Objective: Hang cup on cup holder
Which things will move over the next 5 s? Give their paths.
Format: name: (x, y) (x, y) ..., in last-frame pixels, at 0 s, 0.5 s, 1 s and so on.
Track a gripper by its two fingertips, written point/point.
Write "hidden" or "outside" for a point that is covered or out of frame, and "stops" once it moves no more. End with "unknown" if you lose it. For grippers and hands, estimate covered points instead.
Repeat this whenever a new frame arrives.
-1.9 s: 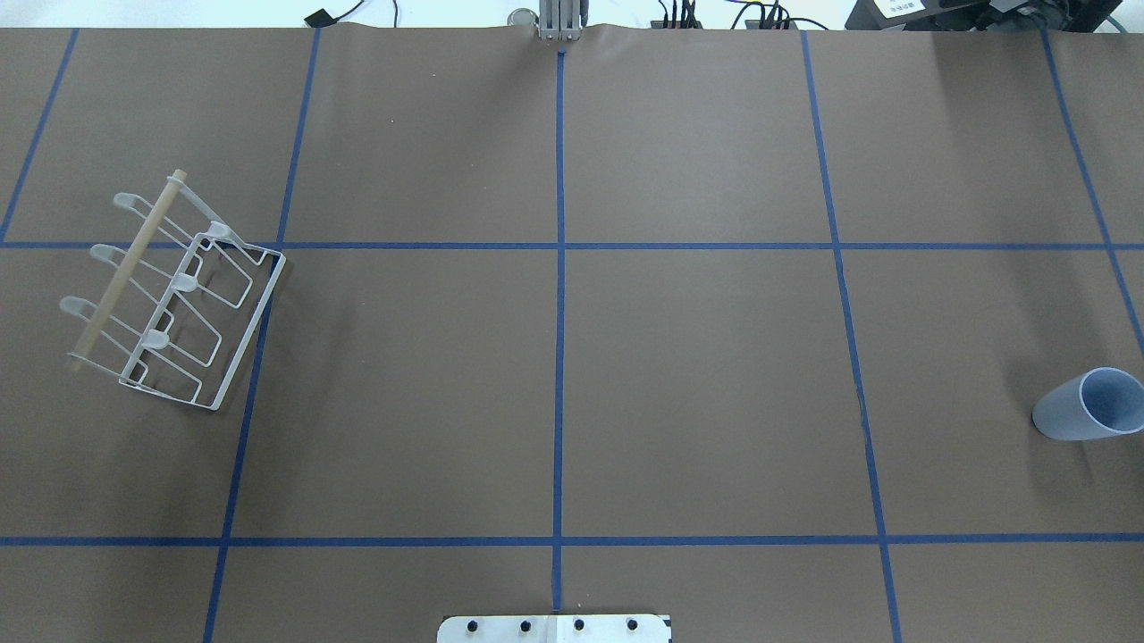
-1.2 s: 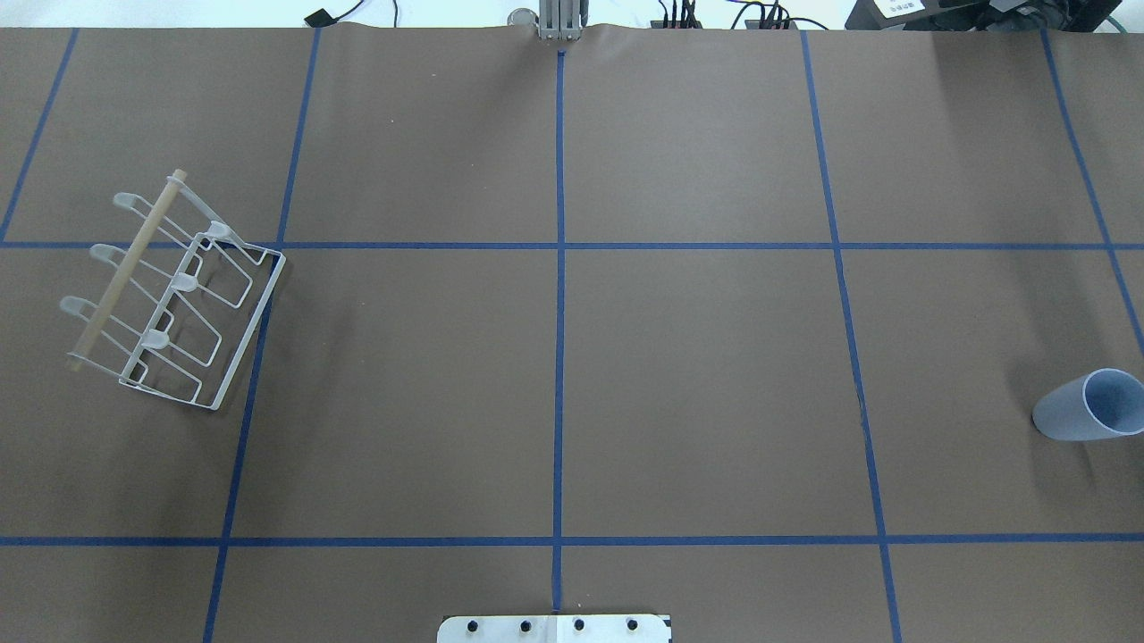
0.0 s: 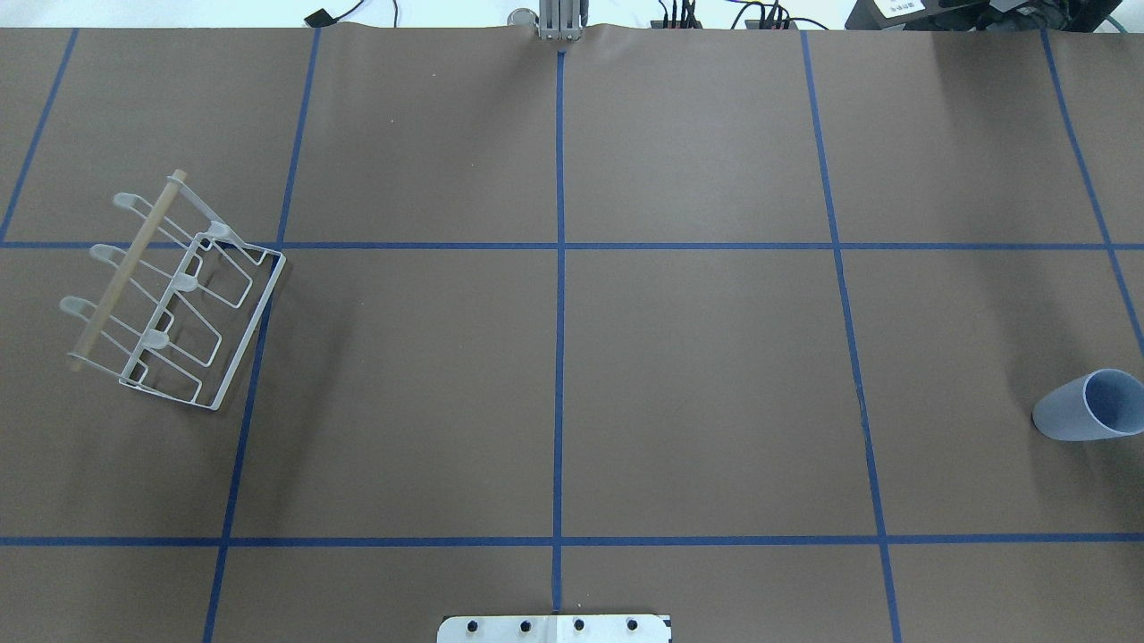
light blue cup: (1090, 405) (1090, 405) (1090, 405) (1090, 405) (1090, 405) (1090, 405) (1086, 403) (1068, 394) (1020, 350) (907, 232) (796, 129)
robot's left gripper: outside outside outside outside outside outside outside outside outside outside (80, 130)/(140, 112)
robot's right gripper: outside outside outside outside (1137, 394)/outside (1119, 408)/outside (1115, 408)/(1142, 389) (1112, 396)/(1114, 394) (1059, 346)/(1061, 345) (940, 200)/(942, 200) (824, 138)/(826, 139)

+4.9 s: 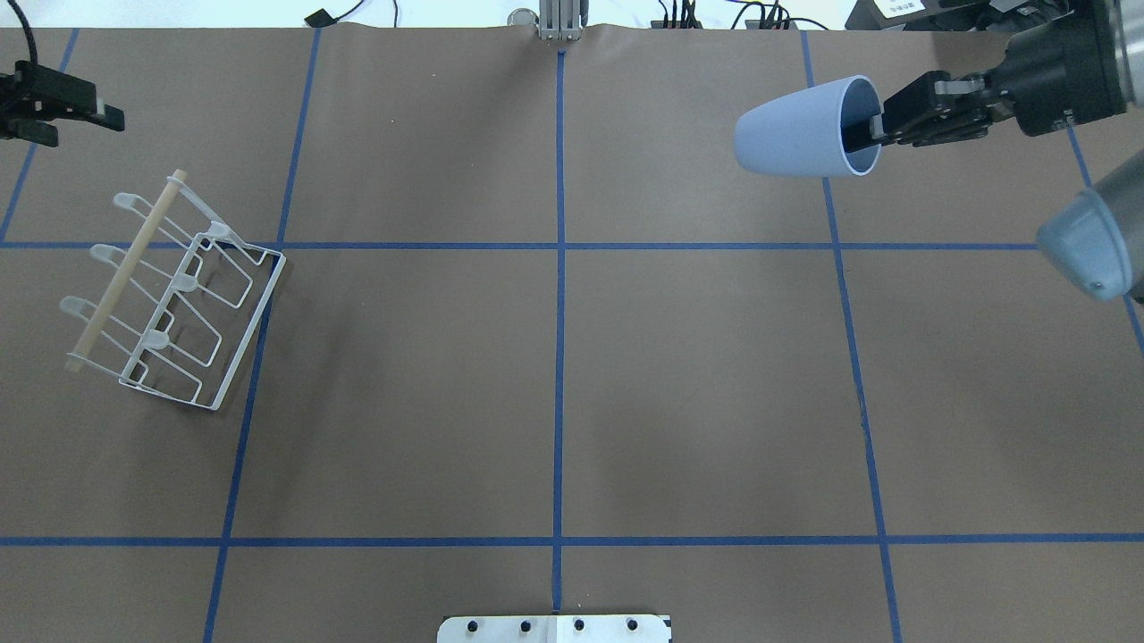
light blue cup: (808, 129) (710, 132) (680, 134) (605, 201) (593, 239) (595, 239) (601, 226) stops
robot's left gripper: (59, 137)/(120, 123) (197, 90)/(241, 48) (278, 84)/outside (376, 163)/(404, 64) (445, 235)/(480, 137) (459, 236)/(491, 131) (489, 235)/(516, 122) (492, 234)/(517, 121) (494, 235)/(519, 121) (502, 247)/(528, 136) (510, 251)/(536, 139)
robot's right gripper: (842, 139)/(844, 140) (734, 149)/(735, 151) (709, 152)/(709, 154) (639, 217)/(639, 219) (617, 268)/(617, 269) (624, 264)/(623, 266) (630, 232)/(629, 234) (623, 241)/(623, 243) (618, 254)/(617, 256) (620, 248)/(619, 249) (614, 259)/(612, 260)

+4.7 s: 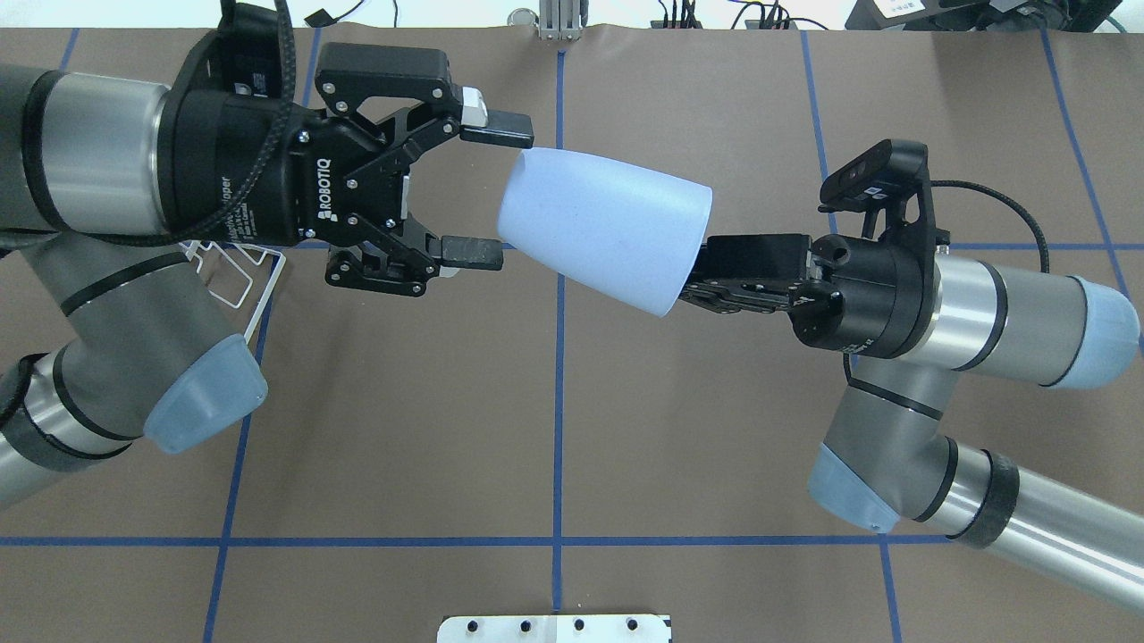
light blue cup: (606, 227) (604, 233) (602, 240) (599, 242) (592, 233) (584, 223) (501, 172) (398, 109) (285, 94) (189, 137) (181, 166)
robot's left gripper: (504, 248)/(530, 137) (517, 257)/(543, 146) (533, 261)/(557, 162) (541, 257)/(562, 176) (541, 260)/(561, 175) (530, 250)/(550, 165) (440, 151)/(451, 64) (343, 97)/(371, 30) (224, 75)/(271, 36) (128, 102)/(193, 95) (123, 134)/(190, 132)
robot's right gripper: (619, 250)/(617, 252) (612, 261)/(611, 262) (612, 262)/(611, 263) (613, 262)/(611, 264) (634, 252)/(615, 273) (720, 224)/(688, 254) (859, 111)/(849, 147) (988, 58)/(1023, 75) (1089, 71)/outside (1134, 143)/outside outside

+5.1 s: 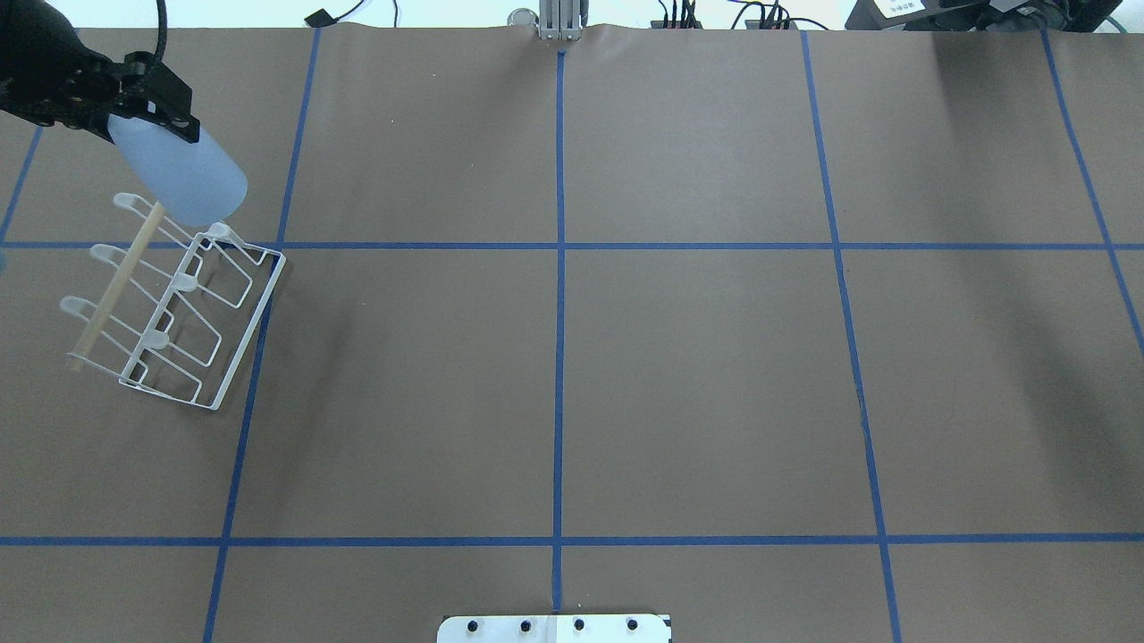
light blue cup: (181, 170) (186, 173) (192, 177) (198, 180) (200, 199) (201, 218) (208, 233) (221, 244) (233, 255) stops
robot's left gripper: (126, 135)/(192, 134) (131, 137)/(196, 141) (148, 146)/(210, 150) (157, 150)/(216, 155) (160, 158)/(219, 164) (174, 184)/(232, 190) (160, 201)/(217, 208) (145, 189)/(223, 200) (17, 160)/(101, 177) outside outside

